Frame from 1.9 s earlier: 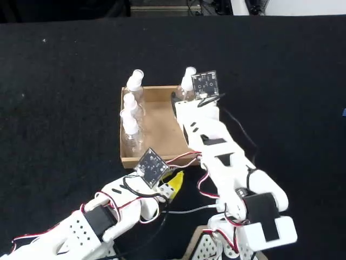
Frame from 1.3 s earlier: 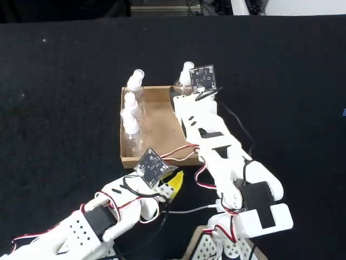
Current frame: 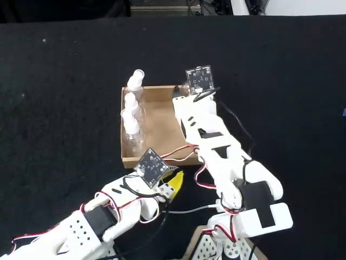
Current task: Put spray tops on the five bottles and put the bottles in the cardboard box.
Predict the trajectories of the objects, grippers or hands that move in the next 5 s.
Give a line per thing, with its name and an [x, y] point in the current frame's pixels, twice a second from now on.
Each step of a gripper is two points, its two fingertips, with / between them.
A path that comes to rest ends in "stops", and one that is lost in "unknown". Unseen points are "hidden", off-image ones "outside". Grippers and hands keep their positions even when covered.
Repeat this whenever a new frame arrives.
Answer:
clear plastic bottle: hidden hidden hidden hidden hidden [224, 166] [224, 166] [225, 166] [224, 166] [223, 167] [276, 168]
right gripper: [177, 85]/[200, 84] [176, 87]/[199, 85] [175, 89]/[199, 86] [169, 93]/[195, 88] [171, 88]/[197, 86] [190, 93]/[217, 91] [220, 105]/[248, 103] [222, 145]/[245, 136] [213, 160]/[236, 150] [213, 170]/[232, 161] [267, 165]/[287, 173]

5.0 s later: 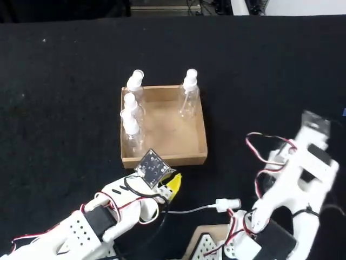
clear plastic bottle: [276, 168] [275, 166] [277, 173] [277, 178] [278, 182] [291, 204] [291, 199] [293, 199] [311, 184] [339, 173] hidden
left gripper: [176, 170]/[181, 173] [176, 170]/[181, 173] [176, 170]/[181, 173] [176, 170]/[181, 173] [176, 170]/[181, 173] [176, 170]/[181, 173] [176, 170]/[181, 173] [176, 170]/[181, 173] [178, 170]/[182, 173] [193, 193]/[197, 201] [210, 194]/[213, 213]
right gripper: [267, 165]/[287, 173] [266, 160]/[286, 169] [272, 179]/[286, 166] [274, 187]/[283, 169] [273, 190]/[285, 174] [280, 198]/[301, 195] [280, 199]/[301, 193] [282, 200]/[303, 193] [300, 186]/[321, 178] [331, 174]/[345, 168] outside

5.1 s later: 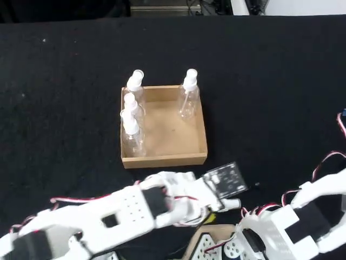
clear plastic bottle: hidden hidden hidden hidden hidden [303, 130] [242, 112] [195, 125] stops
white spray top: [217, 206] [217, 206] hidden hidden [188, 157] [170, 130] [137, 95] [146, 69] [174, 56] [195, 54] [217, 39]
left gripper: [213, 194]/[216, 216] [224, 193]/[228, 214] [222, 197]/[225, 212] [211, 183]/[216, 195] [193, 156]/[201, 169] [164, 124]/[180, 136] [128, 89]/[150, 99] [136, 64]/[161, 74] [163, 50]/[187, 62] [184, 47]/[208, 60] [207, 31]/[228, 43]
right gripper: outside outside outside outside outside [292, 119]/[317, 122] [225, 109]/[254, 108] [180, 122]/[208, 115] stops

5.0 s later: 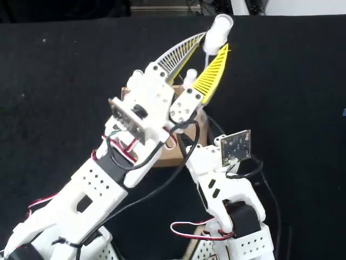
clear plastic bottle: [196, 126] [196, 125] [196, 125] [195, 124] [194, 124] [195, 121] [196, 119] [198, 116] [194, 116] [192, 117] [189, 120]
white spray top: [217, 39] [210, 53] [202, 67] [197, 81] [197, 95] [199, 95] [202, 93] [204, 91] [198, 91] [195, 93] [191, 97]
left gripper: [207, 31]/[228, 43] [200, 46]/[220, 57] [194, 61]/[213, 71] [189, 76]/[209, 86] [186, 88]/[219, 107] [115, 80]/[141, 85] [81, 89]/[98, 89] [61, 104]/[68, 102] [57, 107]/[62, 105] stops
right gripper: [180, 125]/[208, 115] [180, 123]/[208, 113] [180, 121]/[208, 110] [180, 120]/[208, 108] [179, 117]/[208, 109] [178, 111]/[209, 105] [180, 108]/[210, 102] [183, 105]/[213, 100] [179, 107]/[207, 102] [177, 110]/[204, 106] [174, 113]/[200, 109]

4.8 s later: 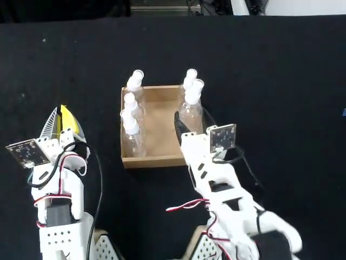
clear bottle with spray top: [189, 94] [189, 94] [189, 94] [190, 95] [190, 94] [189, 94] [189, 94] [189, 94] [183, 90] [167, 97] [164, 95]
clear plastic bottle: [191, 119] [185, 122] [185, 121] [184, 121] [186, 120] [188, 121] [188, 122] [189, 122] [181, 127] [167, 135] [167, 135]
white spray top: [194, 95] [186, 98] [185, 97] [185, 98] [190, 98] [193, 98] [193, 99] [204, 99] [197, 98] [183, 110] [183, 110]
right gripper: [176, 112]/[203, 107] [171, 116]/[196, 111] [169, 113]/[194, 108] [169, 113]/[193, 108] [173, 111]/[198, 106] [174, 110]/[201, 105] [175, 111]/[201, 106] [174, 113]/[207, 106] [172, 113]/[200, 106] [173, 113]/[191, 106] [176, 110]/[194, 104]

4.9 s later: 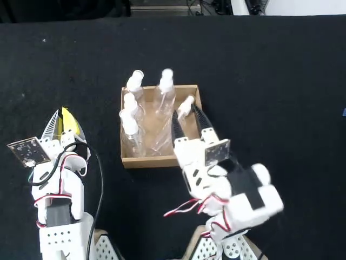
clear plastic bottle: [167, 135] [167, 135] [167, 135] [167, 135] [167, 135] [167, 135] [167, 135] [167, 135] [167, 135] [178, 133] [183, 134]
left gripper: [58, 109]/[63, 107] [61, 115]/[66, 113] [64, 122]/[69, 120] [66, 126]/[71, 124] stops
right gripper: [175, 110]/[192, 104] [182, 109]/[200, 104] [187, 110]/[205, 106] [186, 115]/[204, 113] [171, 121]/[189, 122] [165, 119]/[184, 122] [165, 119]/[183, 124] [165, 120]/[183, 126] [166, 120]/[182, 127] [176, 116]/[193, 124] [181, 118]/[198, 126]

